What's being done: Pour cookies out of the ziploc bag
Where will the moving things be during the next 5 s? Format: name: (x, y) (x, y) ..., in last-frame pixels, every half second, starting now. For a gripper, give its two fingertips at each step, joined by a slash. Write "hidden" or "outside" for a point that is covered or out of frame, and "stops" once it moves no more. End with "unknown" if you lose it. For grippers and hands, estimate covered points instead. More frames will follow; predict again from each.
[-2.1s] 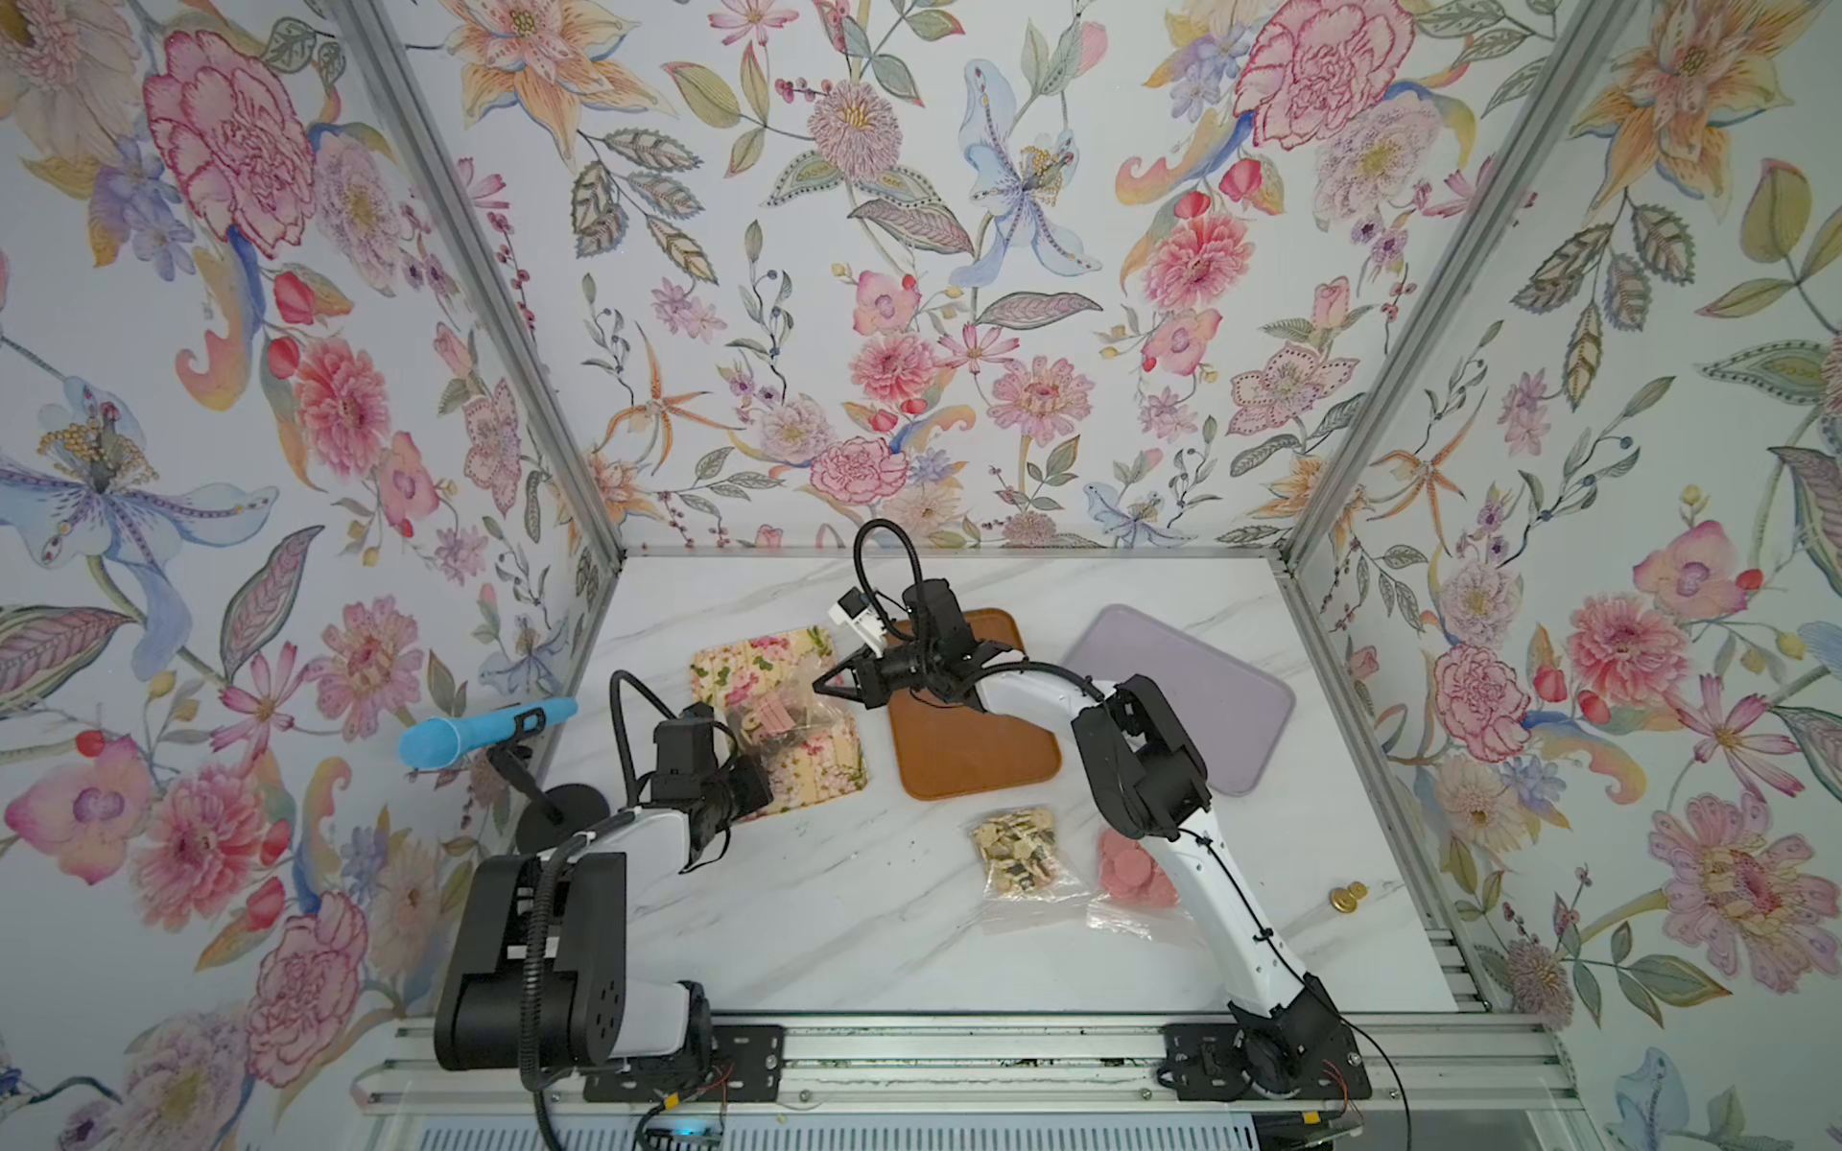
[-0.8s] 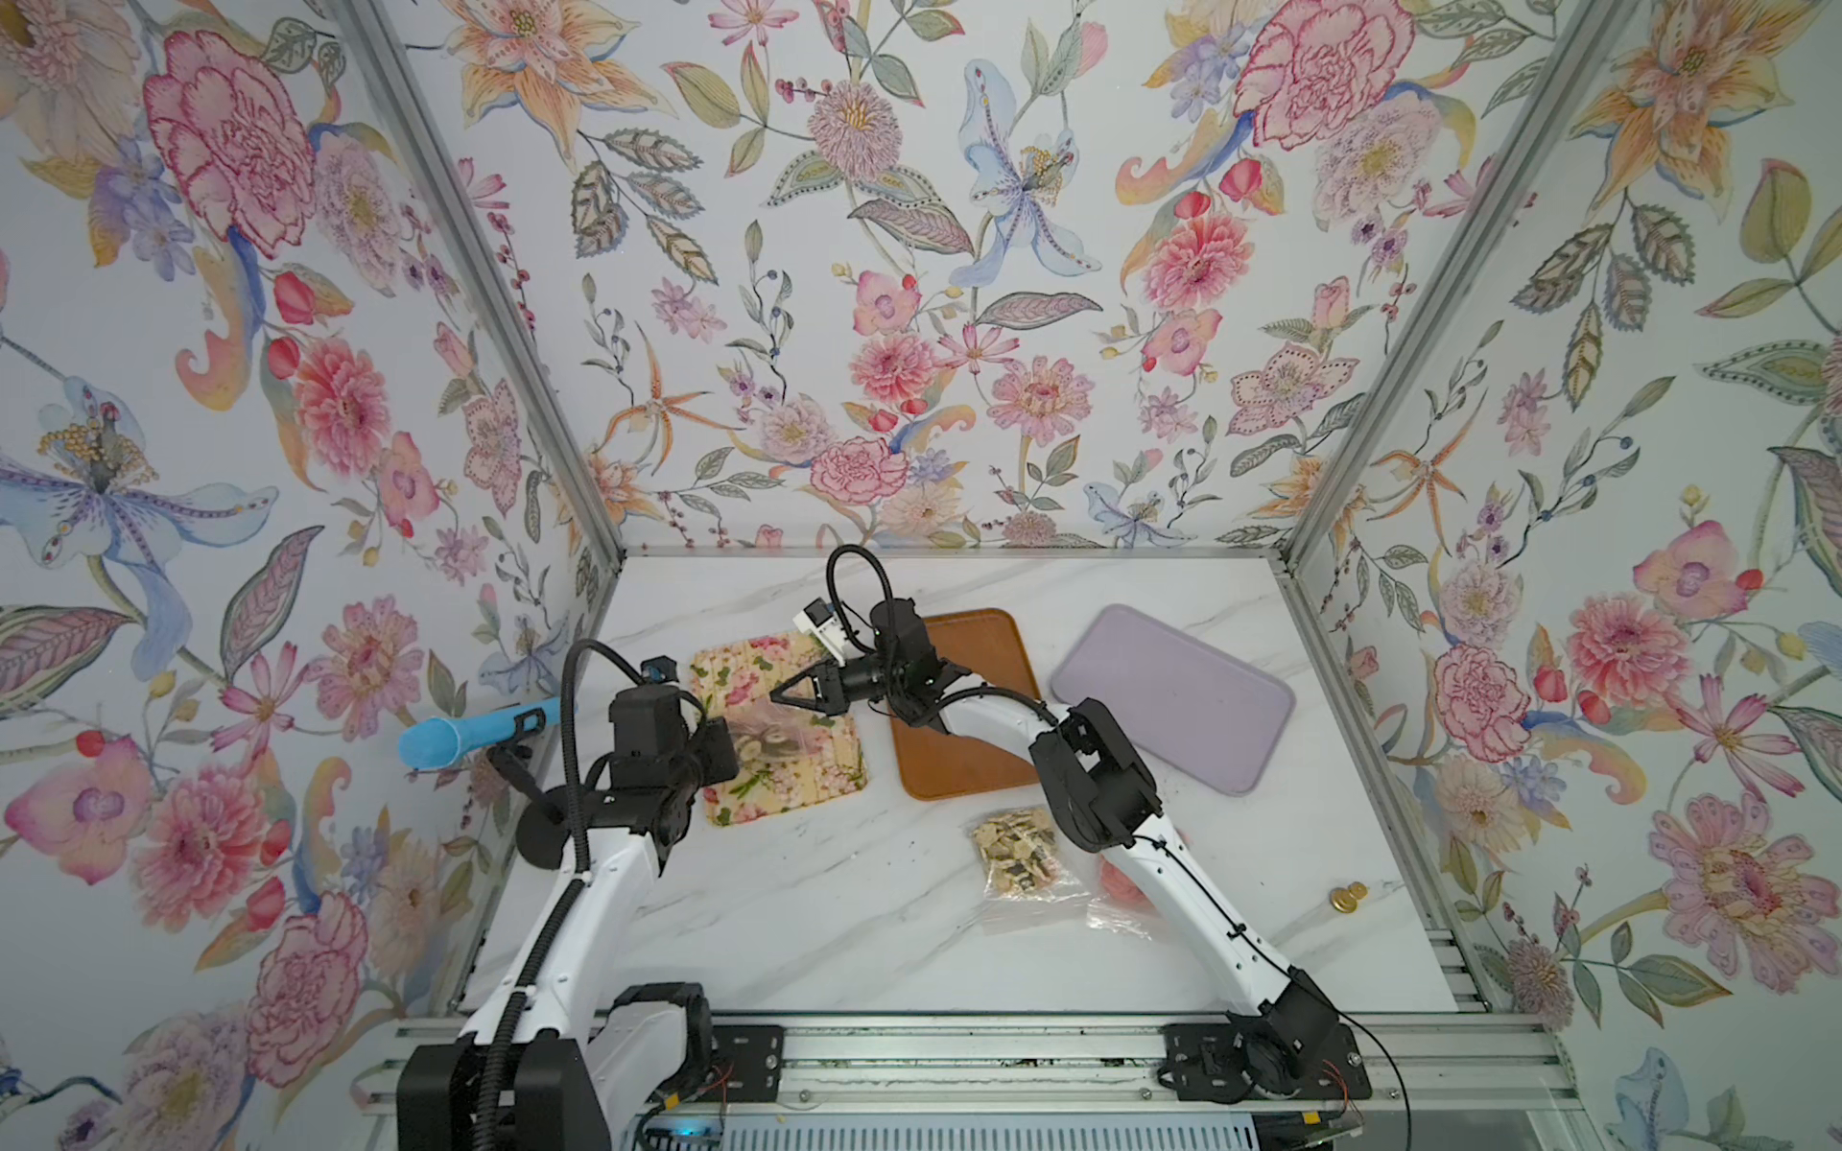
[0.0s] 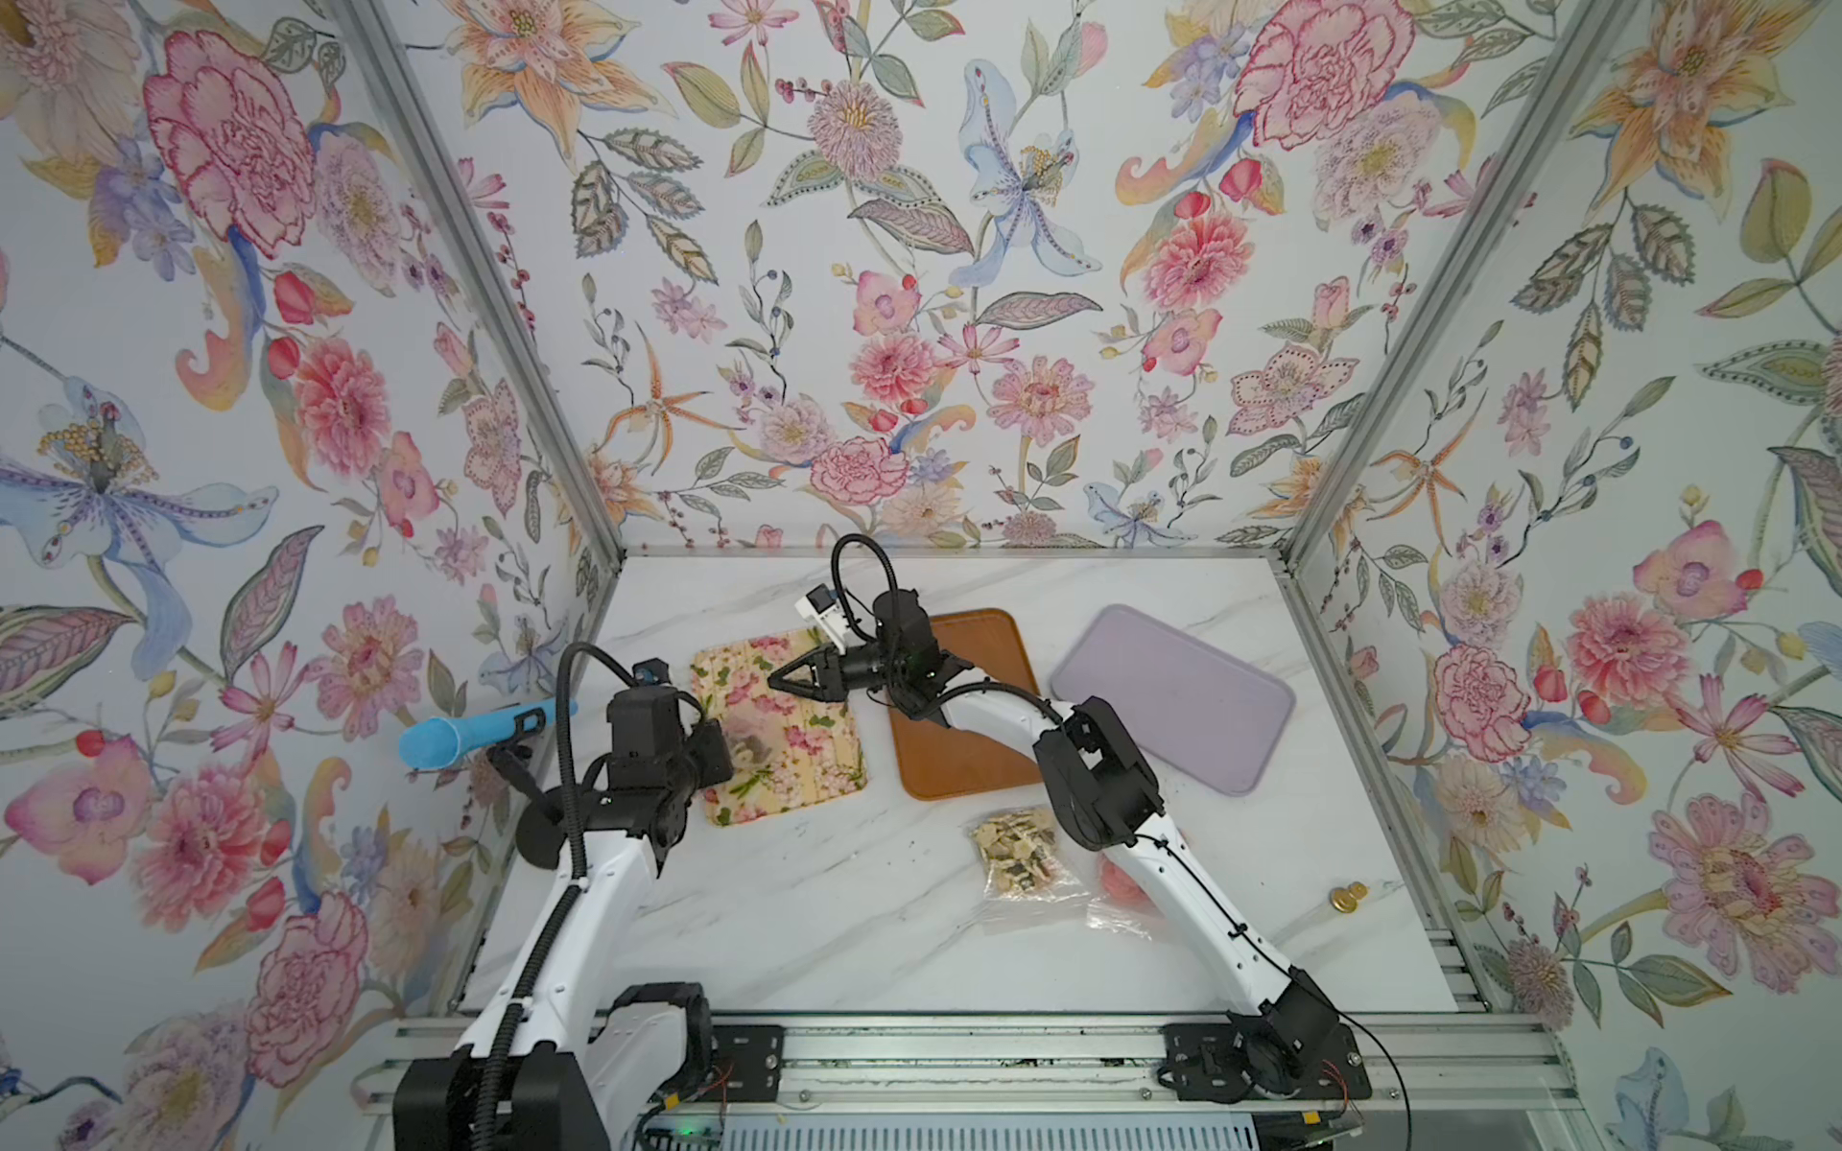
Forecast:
clear ziploc bag with pink label: (751, 734) (753, 734) (752, 729) (751, 723) (751, 722) (751, 722) (751, 722) (751, 714) (759, 700) (767, 692) (774, 685)
round brown cookies: (743, 754) (749, 750) (751, 745) (749, 741) (748, 740) (748, 740) (748, 740) (743, 734) (743, 726) (750, 722) (757, 716)
robot's left gripper: (701, 739)/(702, 739) (706, 733)/(706, 733) (706, 733)/(707, 732) (706, 732)/(707, 732) (706, 732)/(707, 732) (706, 733)/(707, 733) (706, 733)/(707, 733) (714, 719)/(715, 719) (729, 695)/(729, 694) (730, 665)/(731, 665) (737, 660)/(738, 660)
robot's right gripper: (768, 682)/(771, 679) (791, 710)/(794, 706) (761, 693)/(764, 687) (773, 717)/(777, 710) (774, 719)/(780, 711) (770, 712)/(779, 701) (769, 728)/(775, 718) (761, 710)/(761, 710) (759, 699)/(759, 699) (759, 693)/(763, 690) (780, 702)/(785, 699)

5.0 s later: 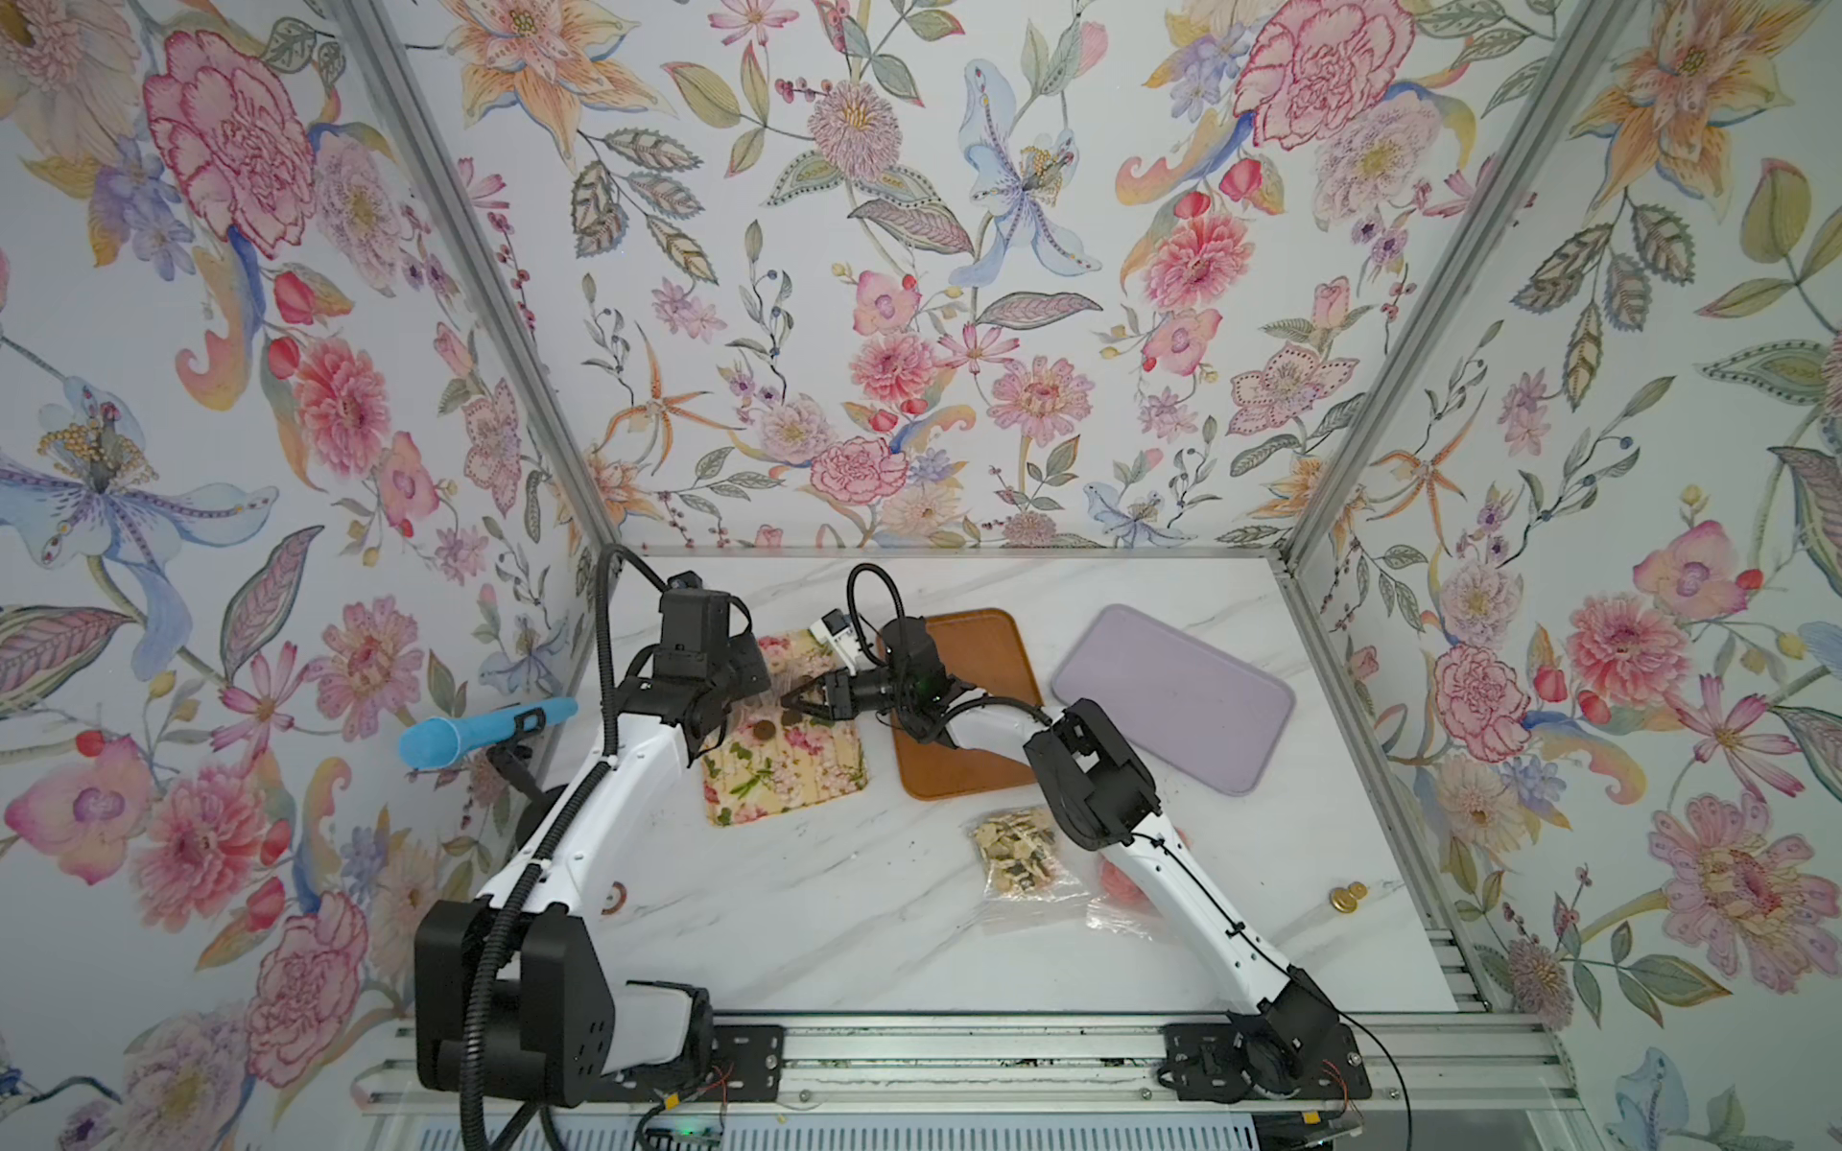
clear ziploc bag with pink label: (774, 685) (774, 690) (773, 697) (771, 706) (771, 713) (768, 722) stops
robot's right gripper: (780, 702)/(785, 699) (783, 701)/(788, 698) (780, 682)/(786, 677) (783, 712)/(792, 702) (784, 725)/(796, 713) (748, 785)/(763, 766) (742, 784)/(761, 764) (738, 765)/(752, 752) (739, 767)/(751, 756) (750, 757)/(751, 756) (768, 753)/(768, 753)

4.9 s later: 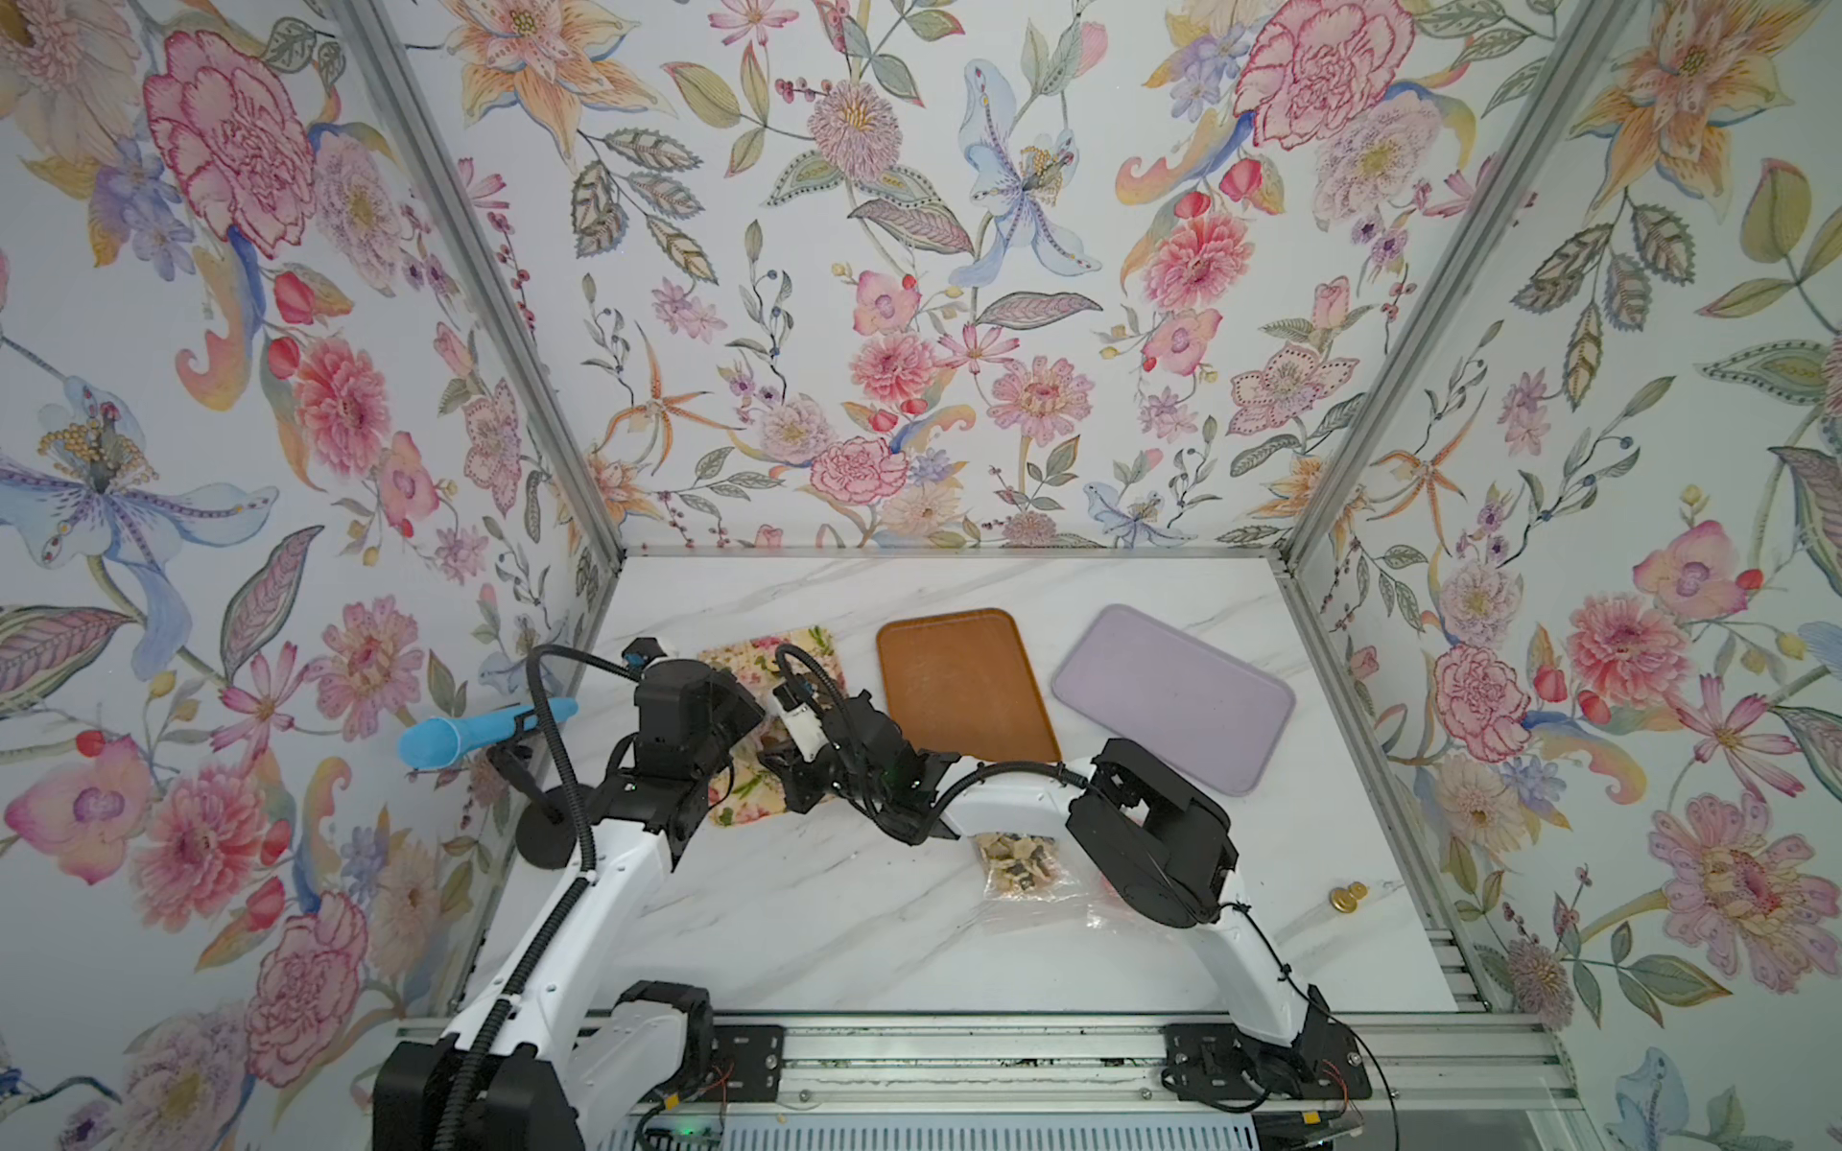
clear ziploc bag with pink label: (771, 731) (775, 731) (777, 734) (777, 740) (779, 742) (783, 723) (785, 696) (761, 686) (709, 692) (670, 696) (688, 738)
robot's left gripper: (737, 688)/(738, 687) (744, 688)/(745, 687) (748, 689)/(749, 689) (753, 681)/(754, 681) (758, 675)/(759, 675) (763, 658)/(763, 657) (763, 625)/(764, 625) (761, 644)/(762, 644) (699, 682)/(700, 682) (641, 700)/(642, 700) (664, 738)/(665, 738)
robot's right gripper: (760, 755)/(760, 755) (774, 736)/(774, 736) (768, 729)/(769, 729) (775, 720)/(775, 720) (780, 702)/(780, 702) (785, 692)/(785, 691) (786, 687)/(786, 687) (806, 702)/(817, 692) (832, 703)/(872, 667) (827, 726)/(866, 686) (839, 724)/(878, 687)

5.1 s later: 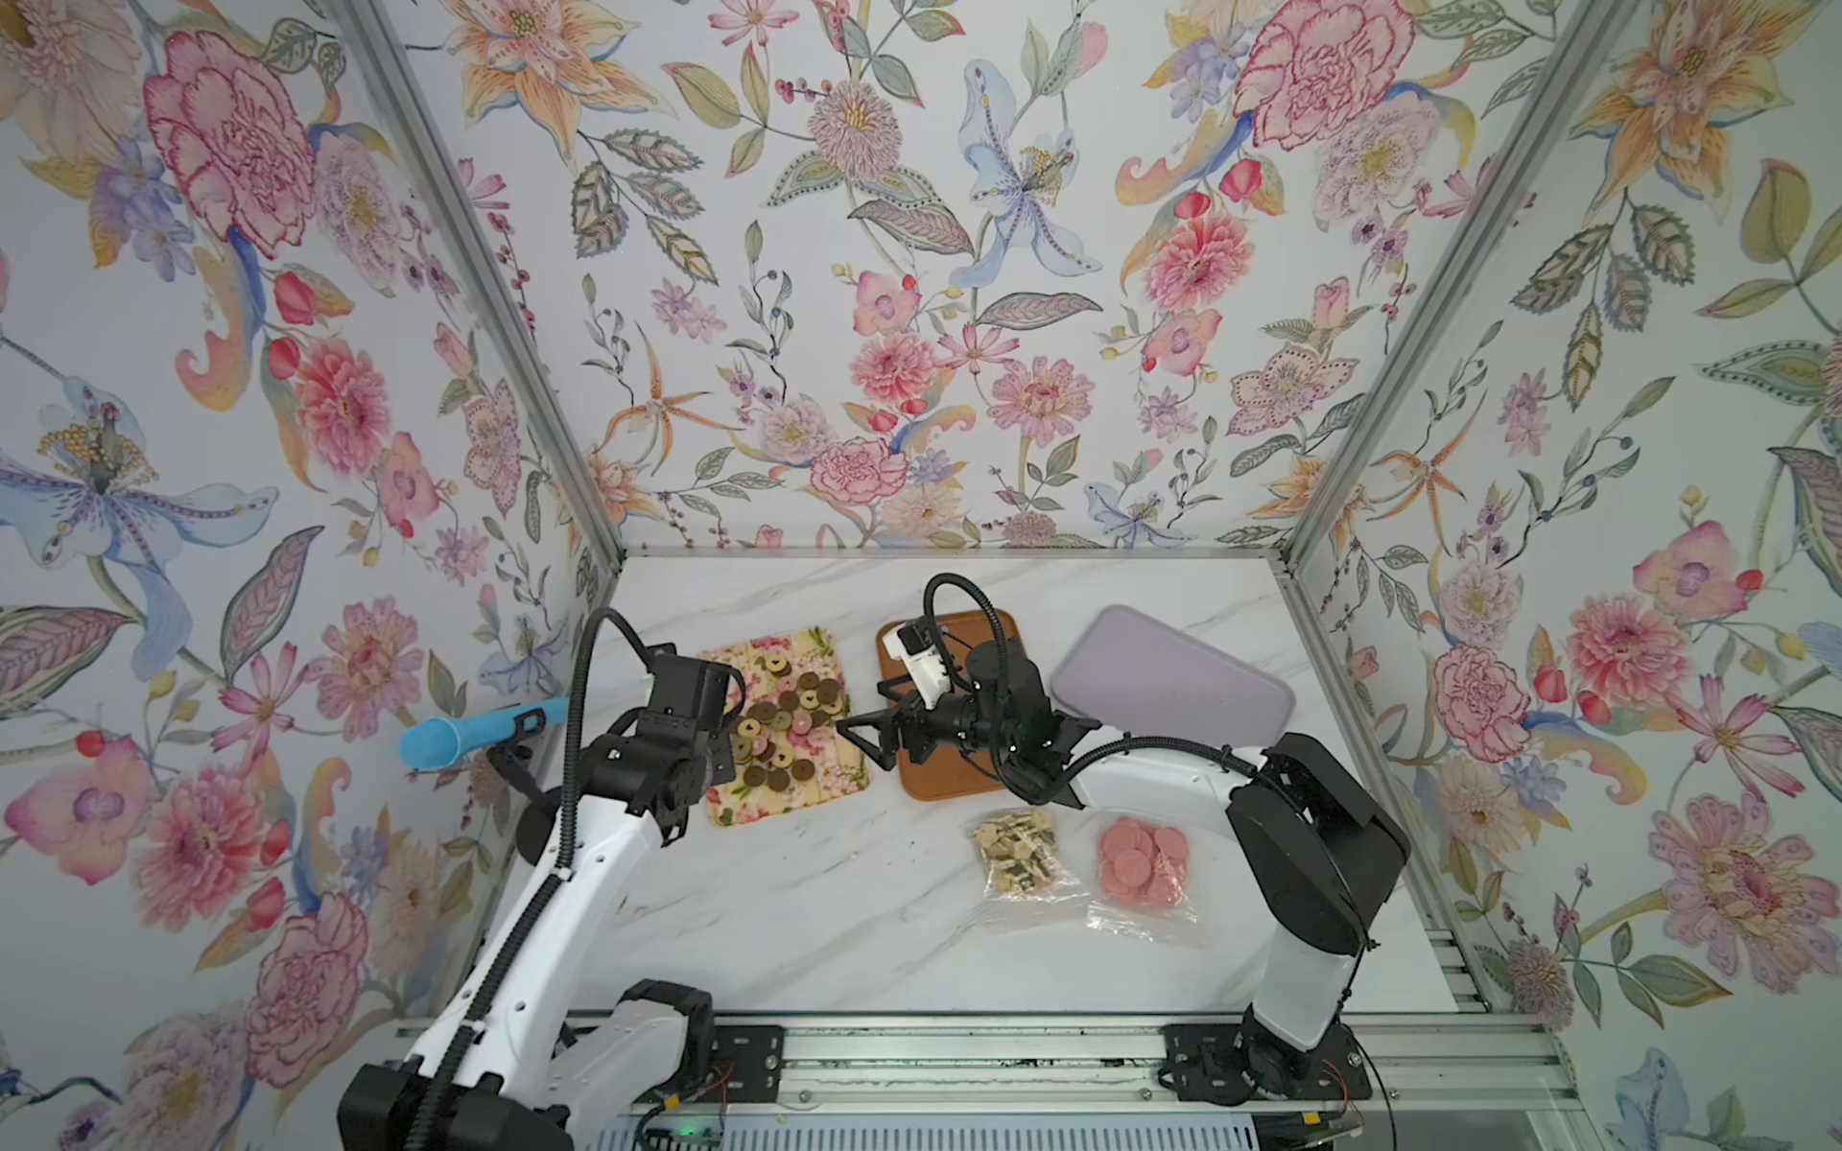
clear ziploc bag with pink label: (699, 757) (817, 836) (854, 884) (853, 885) (850, 883) (866, 883) (857, 897) (832, 921) (819, 914) stops
robot's left gripper: (683, 751)/(684, 751) (813, 830)/(814, 830) (885, 905)/(886, 905) (875, 966)/(887, 970) (876, 892)/(909, 904) (885, 870)/(918, 882) (864, 867)/(892, 870) (809, 893)/(843, 894) (807, 824)/(842, 824) (887, 808)/(916, 817) (965, 885)/(991, 898)
robot's right gripper: (838, 725)/(877, 688) (856, 728)/(894, 689) (920, 725)/(964, 694) (921, 727)/(965, 695) (920, 726)/(964, 695) (915, 724)/(959, 693) (913, 726)/(957, 695) (938, 694)/(984, 674) (944, 713)/(978, 693) (961, 707)/(1022, 687) (1034, 826)/(1103, 817)

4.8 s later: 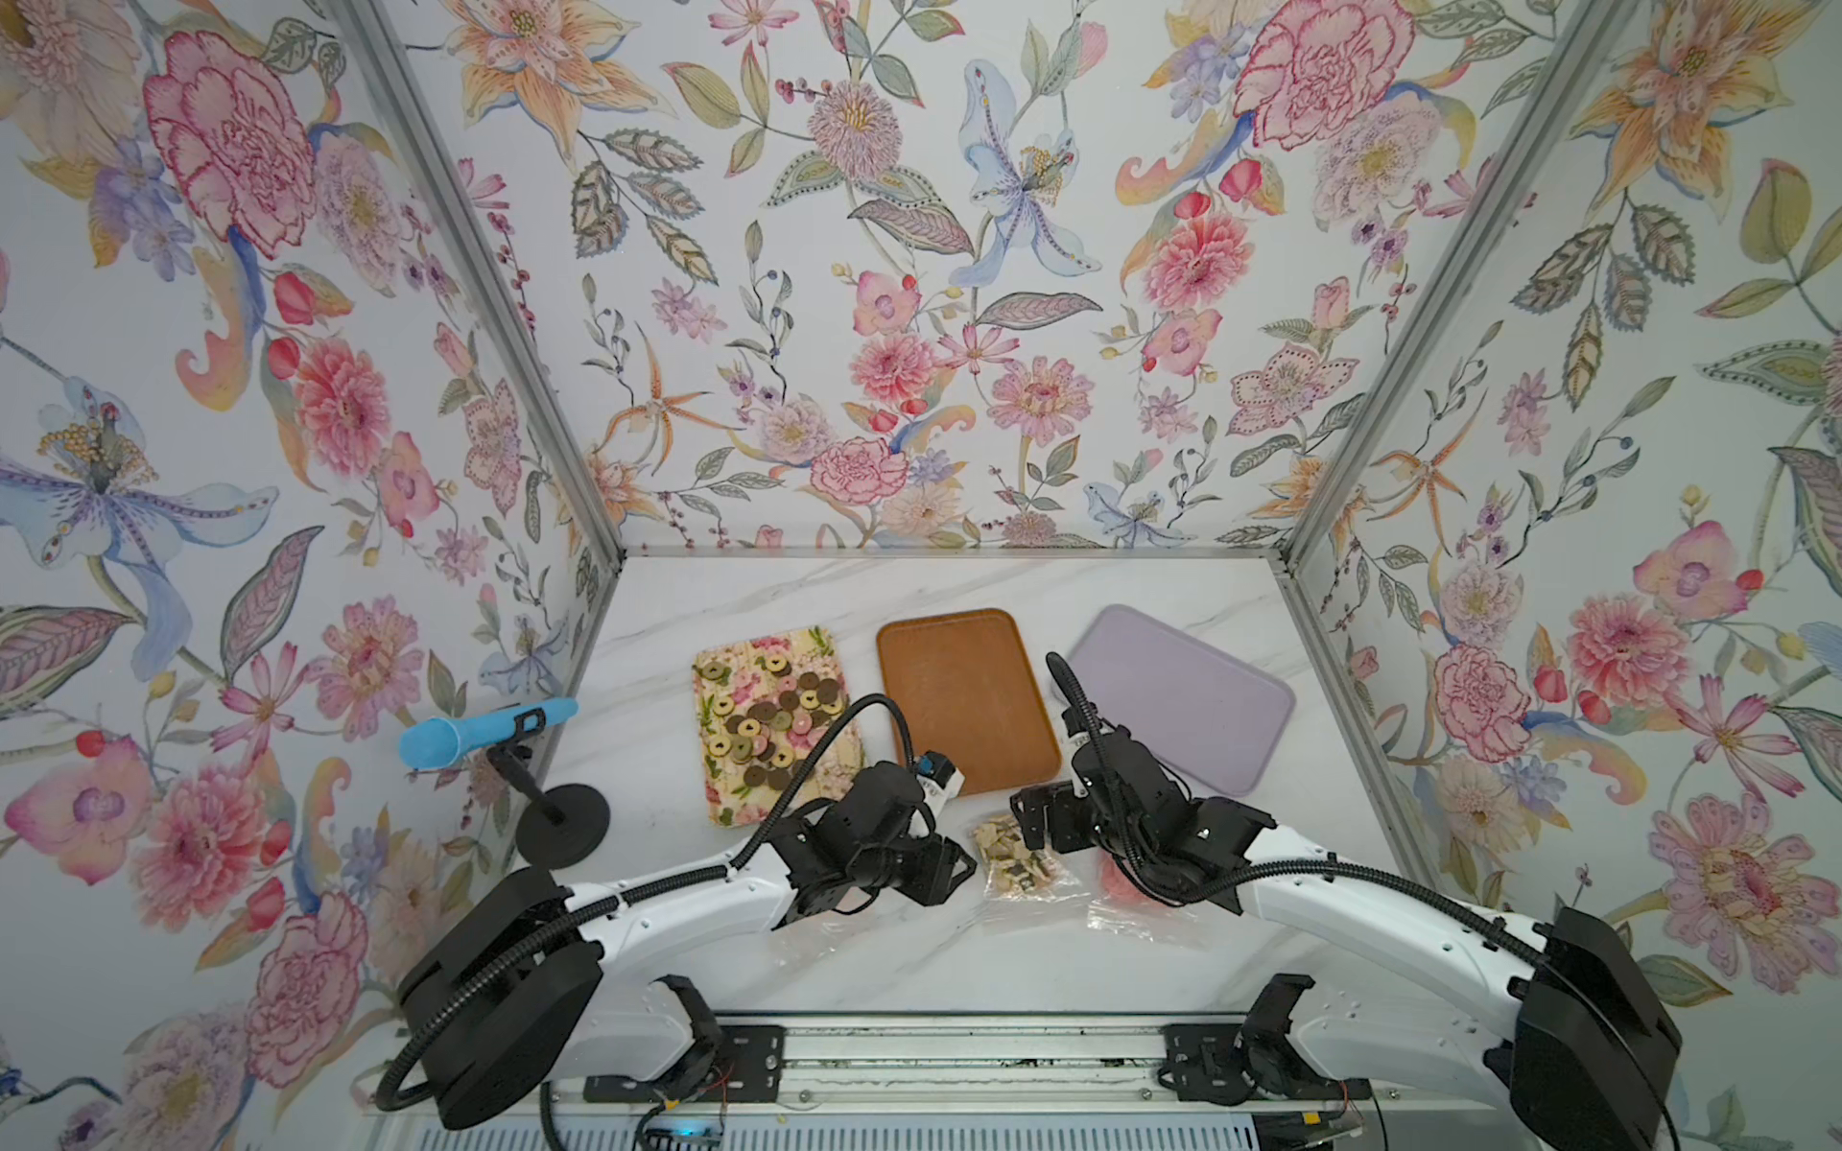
ziploc bag of beige cookies: (1022, 860) (1022, 860) (1022, 860) (999, 855) (967, 847) (954, 845) (953, 848) (953, 849) (961, 845) stops
robot's left gripper: (946, 855)/(974, 869) (980, 908)/(1004, 921) (994, 917)/(1001, 920) (968, 883)/(968, 883) (903, 835)/(905, 835) (890, 784)/(901, 787) (879, 877)/(913, 880) (895, 880)/(926, 875) (916, 856)/(933, 853) (920, 858)/(931, 856) (930, 841)/(931, 841)
robot's right gripper: (1014, 802)/(1081, 789) (1043, 845)/(1112, 836) (1040, 847)/(1109, 837) (1026, 842)/(1093, 826) (969, 827)/(1024, 804) (953, 829)/(1004, 805) stops

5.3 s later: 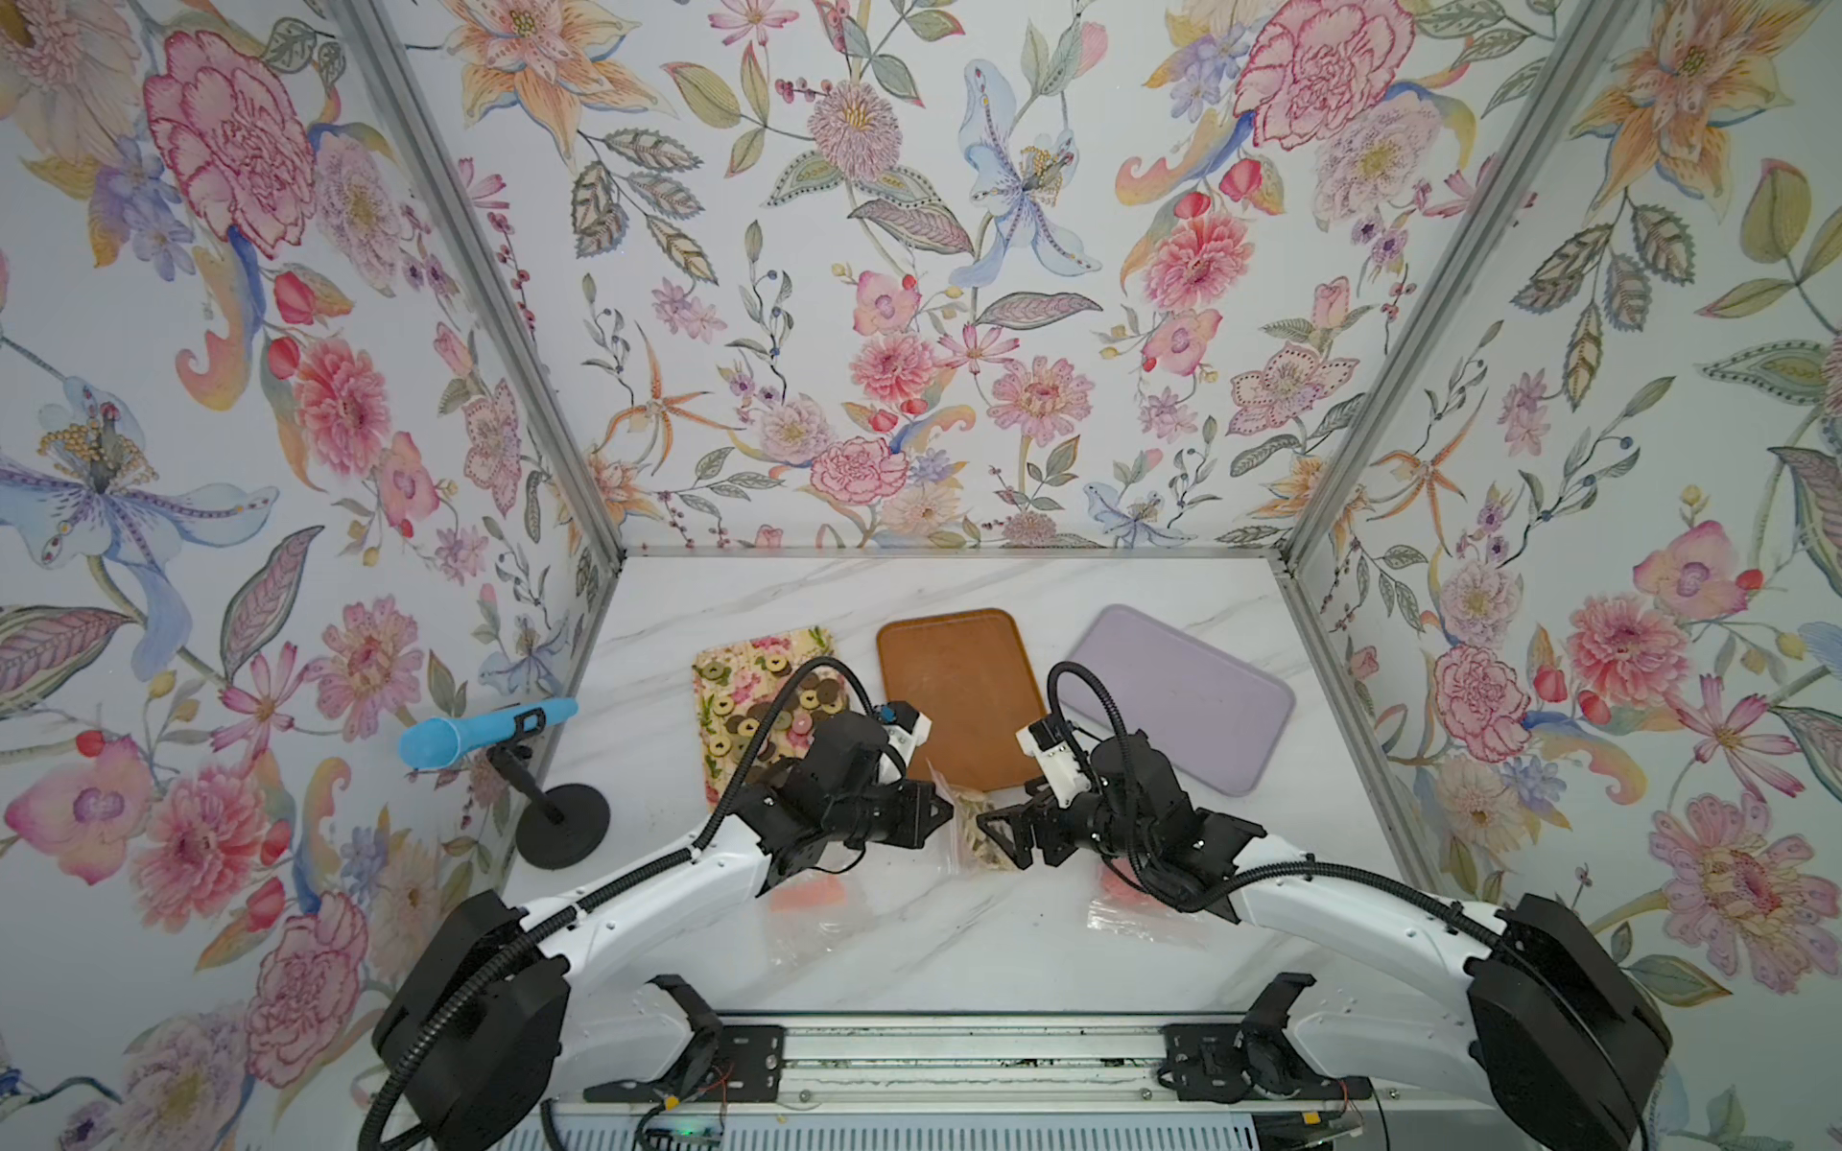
ziploc bag of beige cookies: (978, 832) (953, 837) (938, 843) (933, 842) (928, 841) (922, 841) (912, 848) (903, 851) (910, 847) (912, 833) (915, 832)
robot's left gripper: (950, 812)/(951, 812) (953, 803)/(954, 803) (920, 803)/(921, 804) (906, 810)/(907, 810) (900, 813)/(901, 813) (901, 808)/(902, 808) (903, 803)/(904, 803) (902, 802)/(903, 802) (890, 798)/(911, 802) (851, 790)/(881, 801) (880, 805)/(921, 828)
robot's right gripper: (979, 821)/(1024, 789) (984, 837)/(1023, 791) (929, 825)/(949, 776) (917, 831)/(931, 786) (912, 825)/(924, 786) (903, 833)/(912, 797) (901, 848)/(907, 810) (897, 826)/(899, 815) (909, 806)/(909, 806) (920, 813)/(920, 813) (926, 809)/(926, 808)

